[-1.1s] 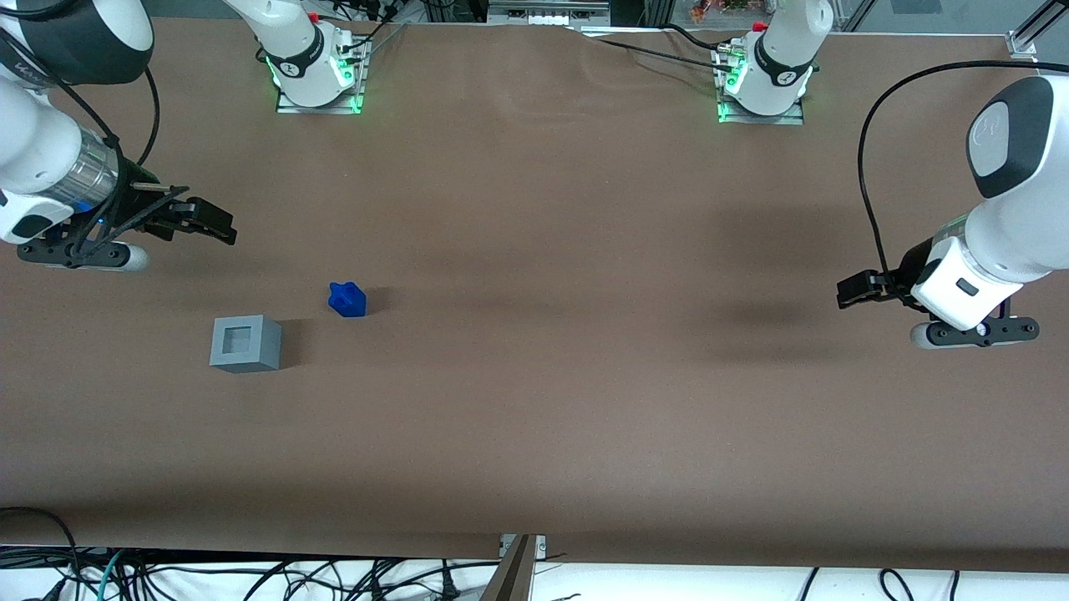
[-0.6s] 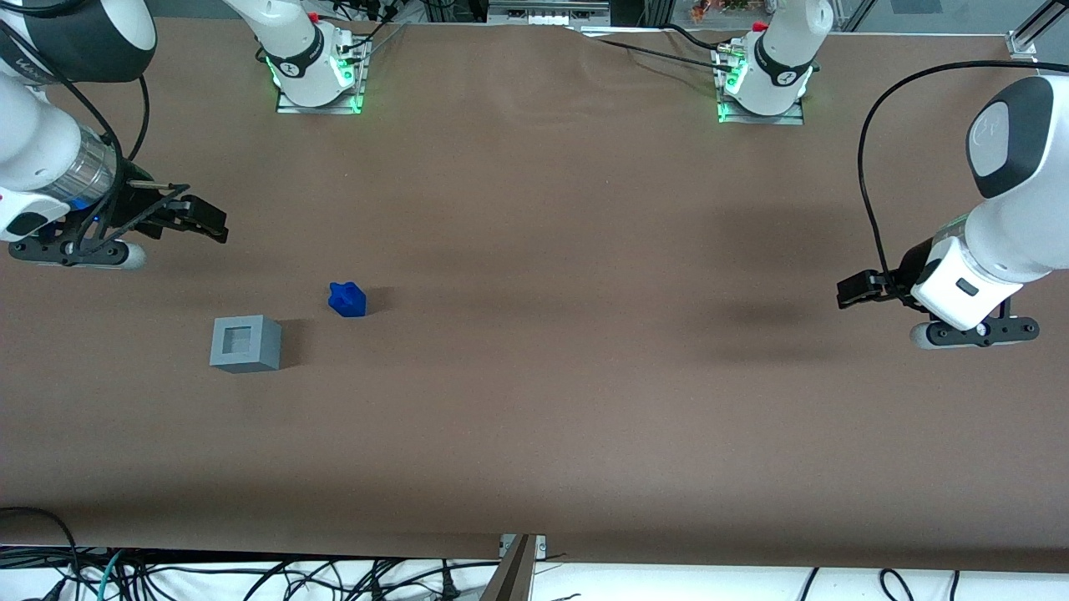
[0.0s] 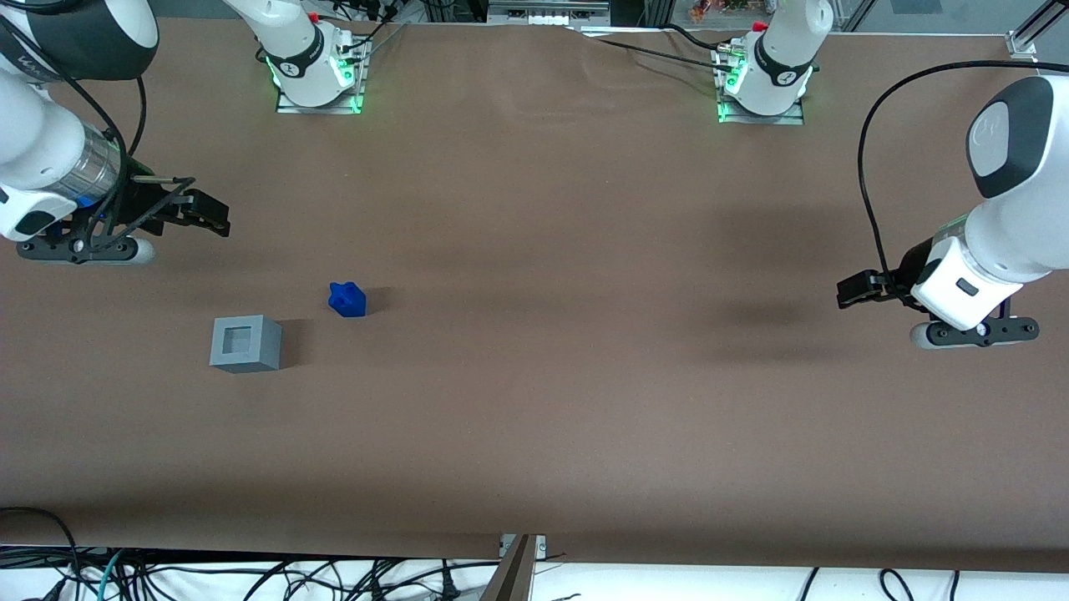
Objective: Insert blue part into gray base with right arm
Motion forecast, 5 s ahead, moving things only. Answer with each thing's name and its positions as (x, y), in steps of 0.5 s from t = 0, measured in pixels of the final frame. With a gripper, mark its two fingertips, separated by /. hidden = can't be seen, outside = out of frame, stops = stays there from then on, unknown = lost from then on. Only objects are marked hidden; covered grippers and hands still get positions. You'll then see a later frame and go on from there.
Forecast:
blue part: (347, 299) (347, 299) (347, 299) (347, 299) (347, 299) (347, 299) (347, 299) (339, 298) (315, 296) (224, 308) (226, 323)
gripper: (163, 230)/(223, 230) (163, 231)/(224, 228) (163, 231)/(224, 227) (187, 242)/(244, 239) (255, 280)/(304, 280) (308, 302)/(352, 303) (321, 297)/(360, 298) (335, 299)/(357, 300) (300, 293)/(325, 293) (203, 309)/(229, 305) (205, 324)/(230, 319)

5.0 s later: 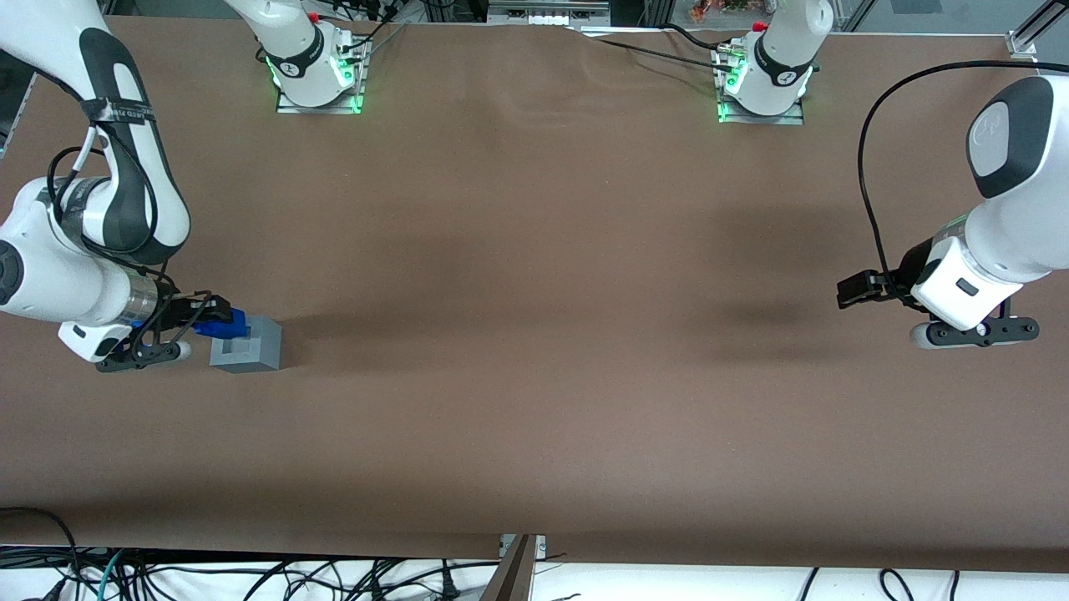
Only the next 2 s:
gripper: (205, 324)/(230, 319) (208, 339)/(232, 334) (216, 341)/(239, 336) (200, 346)/(244, 339) (169, 329)/(219, 323)

